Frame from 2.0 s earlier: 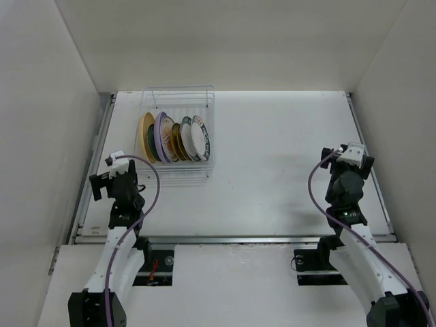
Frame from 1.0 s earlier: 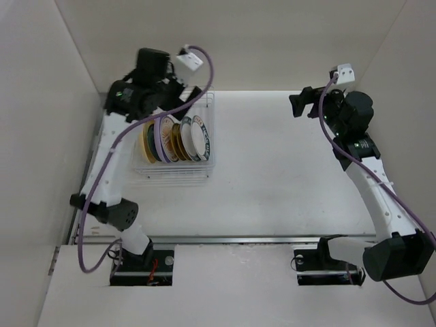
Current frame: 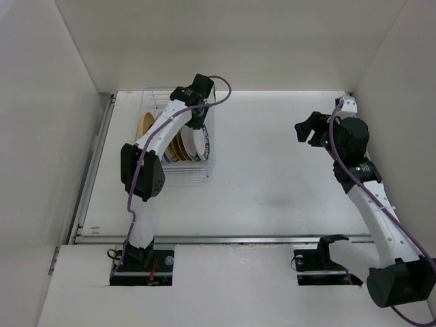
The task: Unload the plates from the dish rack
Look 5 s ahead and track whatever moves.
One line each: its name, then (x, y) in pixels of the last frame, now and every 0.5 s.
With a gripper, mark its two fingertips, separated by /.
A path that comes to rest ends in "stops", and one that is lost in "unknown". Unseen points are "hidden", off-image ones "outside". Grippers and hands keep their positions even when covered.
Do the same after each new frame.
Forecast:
white plate with green lettered rim: (200, 138) (193, 132) (209, 119) (232, 147) (228, 146) (242, 136) (285, 134) (291, 147) (287, 149) stops
white plate with green lettered rim: (191, 139) (189, 140) (189, 140) (189, 140) (189, 140) (189, 140) (189, 140) (190, 140) (189, 138) (186, 123) (207, 126)
robot's left gripper: (193, 127)/(195, 128) (188, 114)/(190, 114) (201, 105)/(203, 106) (227, 132)/(228, 132) (218, 130)/(223, 132) (182, 109)/(207, 115) (175, 119)/(186, 123) (177, 130)/(185, 134) (183, 130)/(184, 131) (177, 114)/(179, 114) (208, 117)/(209, 117)
robot's right gripper: (297, 124)/(314, 126) (292, 128)/(308, 128) (266, 131)/(279, 128) (251, 138)/(257, 137) (242, 145)/(242, 145) (259, 133)/(259, 133) (300, 147)/(300, 147) (299, 157)/(302, 163) (298, 155)/(304, 166) (299, 135)/(312, 146) (244, 133)/(254, 133)

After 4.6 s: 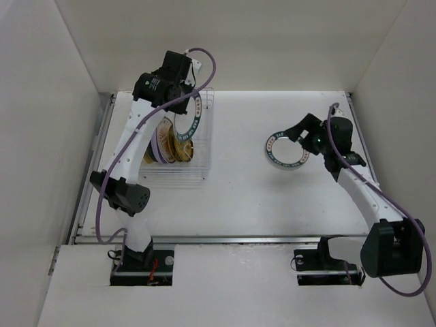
white plate with green lettered rim: (187, 116) (213, 129) (236, 134) (266, 132) (289, 142) (288, 148) stops
yellow patterned plate with brown rim: (183, 143) (183, 143) (183, 143) (183, 143) (183, 143) (183, 143) (183, 143) (183, 143) (183, 143) (185, 135) (205, 137)
robot's left gripper: (178, 108)/(179, 109) (216, 122)/(217, 123) (210, 124)/(222, 128) (173, 106)/(199, 114) (157, 112)/(183, 121) (157, 112)/(182, 121) (168, 122)/(185, 130) (175, 131)/(183, 136) (173, 137)/(176, 138) (174, 125)/(176, 126) (189, 114)/(191, 114)
robot's right gripper: (286, 131)/(300, 140) (240, 134)/(250, 134) (241, 136)/(241, 136) (288, 128)/(288, 128) (302, 152)/(302, 153) (296, 156)/(305, 164) (300, 151)/(311, 160) (302, 145)/(314, 153) (303, 144)/(316, 152) (299, 141)/(311, 148) (293, 136)/(306, 142)

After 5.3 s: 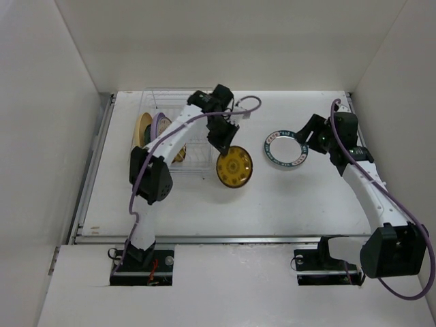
yellow patterned plate with brown rim: (234, 166) (240, 178) (238, 181) (239, 181) (238, 182) (238, 182) (238, 182) (238, 182) (238, 182) (236, 185) hidden
yellow patterned plate with brown rim: (176, 143) (176, 143) (176, 143) (178, 143) (178, 143) (177, 144) (176, 144) (171, 129) (212, 148) (232, 175) (235, 184)
robot's left gripper: (226, 154)/(227, 155) (231, 164)/(236, 168) (207, 134)/(216, 139) (163, 128)/(168, 130) (162, 130)/(170, 132) (163, 121)/(171, 124) (167, 134)/(169, 135) (163, 121)/(164, 121) (198, 120)/(199, 121) (228, 167)/(229, 168) (217, 153)/(226, 161)
robot's right gripper: (296, 135)/(309, 140) (298, 137)/(311, 143) (298, 137)/(311, 143) (296, 142)/(308, 148) (295, 142)/(308, 148) (293, 144)/(305, 149) (293, 144)/(305, 149) (292, 144)/(305, 149) (291, 145)/(304, 150) (290, 149)/(303, 153) (290, 149)/(303, 154)

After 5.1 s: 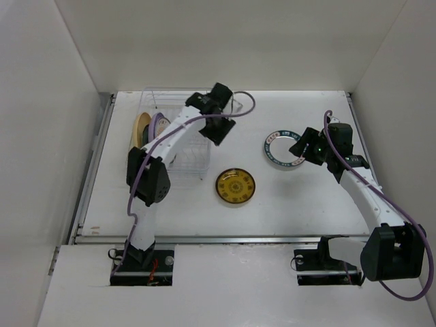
white plate with orange sunburst: (166, 141) (166, 141) (166, 141) (170, 134) (187, 122) (232, 141) (241, 150) (239, 150) (237, 149) (275, 139) (291, 145)
robot's left gripper: (207, 137)/(216, 144) (158, 120)/(173, 125) (156, 127)/(162, 129) (160, 125)/(161, 126) (175, 108)/(176, 109) (224, 132)/(225, 132) (231, 136)/(232, 136) (231, 137)/(232, 137) (220, 132)/(230, 136) (176, 105)/(201, 114) (147, 109)/(172, 121)
robot's right gripper: (290, 149)/(303, 154) (290, 149)/(303, 154) (291, 151)/(304, 156) (292, 151)/(305, 155) (277, 149)/(286, 150) (258, 148)/(266, 149) (253, 147)/(261, 149) (258, 145)/(266, 146) (257, 149)/(257, 149) (291, 141)/(291, 141) (306, 155)/(309, 159)

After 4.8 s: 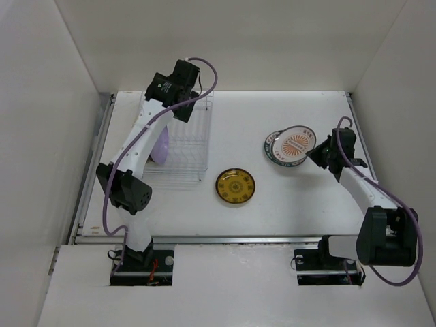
purple plate: (158, 139) (158, 139) (158, 139) (158, 139) (153, 128) (186, 108) (223, 117) (240, 133) (235, 135) stops
robot's left gripper: (151, 104)/(176, 115) (145, 110)/(167, 121) (153, 118)/(166, 124) (148, 128)/(151, 130) (142, 114)/(145, 115) (159, 100)/(162, 101) (215, 116)/(217, 116) (219, 122)/(231, 123) (204, 109)/(222, 113) (148, 123)/(156, 126) (137, 139)/(145, 141)
robot's right gripper: (308, 153)/(308, 153) (301, 156)/(307, 164) (303, 153)/(310, 160) (306, 152)/(314, 158) (306, 144)/(315, 150) (304, 140)/(312, 146) (304, 141)/(312, 147) (304, 143)/(313, 148) (305, 141)/(314, 146) (299, 144)/(308, 149) (296, 149)/(304, 153)

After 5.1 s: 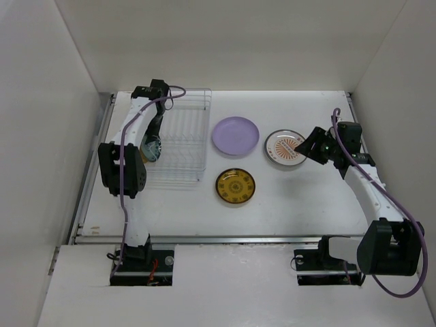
teal plate with blue pattern: (151, 143) (149, 138) (162, 115) (217, 136) (235, 179) (233, 184) stops
plain pale orange plate: (140, 138) (140, 138) (140, 138) (140, 138) (140, 138) (140, 138) (140, 138) (140, 137) (138, 130) (154, 90) (167, 104)
white wire dish rack: (169, 134) (168, 134) (168, 134) (168, 134) (168, 134) (168, 134) (168, 134) (167, 134) (168, 133) (183, 131) (182, 131)
robot's left gripper: (137, 140)/(145, 143) (138, 135)/(140, 135) (144, 110)/(146, 111) (210, 136)/(211, 137) (223, 170)/(226, 172) (218, 162)/(230, 173) (128, 96)/(156, 104) (116, 125)/(131, 129) (123, 121)/(126, 121) (134, 89)/(138, 89) (154, 98)/(157, 98)

